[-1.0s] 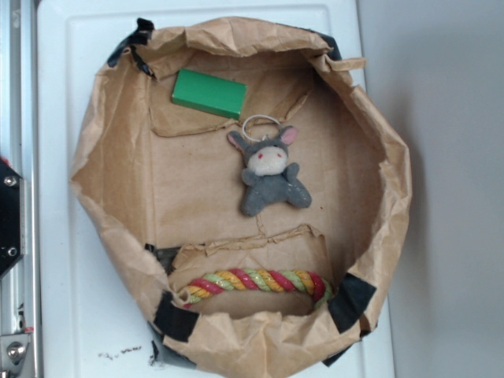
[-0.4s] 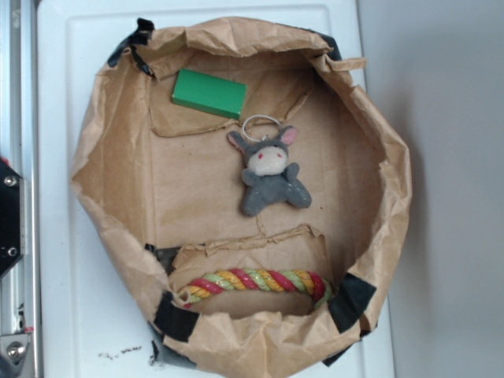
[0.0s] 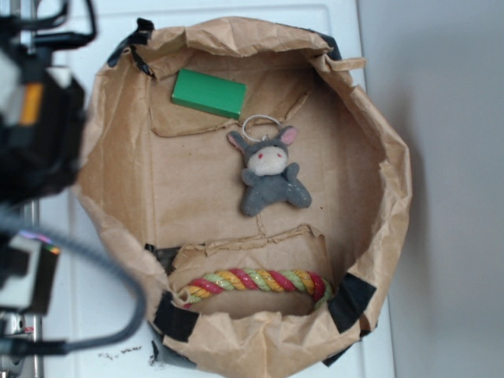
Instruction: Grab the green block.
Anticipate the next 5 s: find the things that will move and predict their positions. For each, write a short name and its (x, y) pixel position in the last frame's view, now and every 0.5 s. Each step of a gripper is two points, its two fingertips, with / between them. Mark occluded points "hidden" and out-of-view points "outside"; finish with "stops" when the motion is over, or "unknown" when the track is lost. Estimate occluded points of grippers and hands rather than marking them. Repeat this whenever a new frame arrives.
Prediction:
green block: (209, 94) (209, 94) (209, 94) (209, 94) (209, 94) (209, 94) (209, 94) (209, 94) (209, 94) (209, 102) (199, 116)
robot gripper: (35, 106)/(20, 193) (134, 93)/(115, 177) (150, 89)/(130, 172) (175, 92)/(159, 163) (201, 95)/(188, 155) (214, 80)/(201, 135) (218, 54)/(205, 109) (221, 39)/(207, 94) (218, 68)/(205, 120) (216, 83)/(205, 121) (206, 98)/(196, 132)

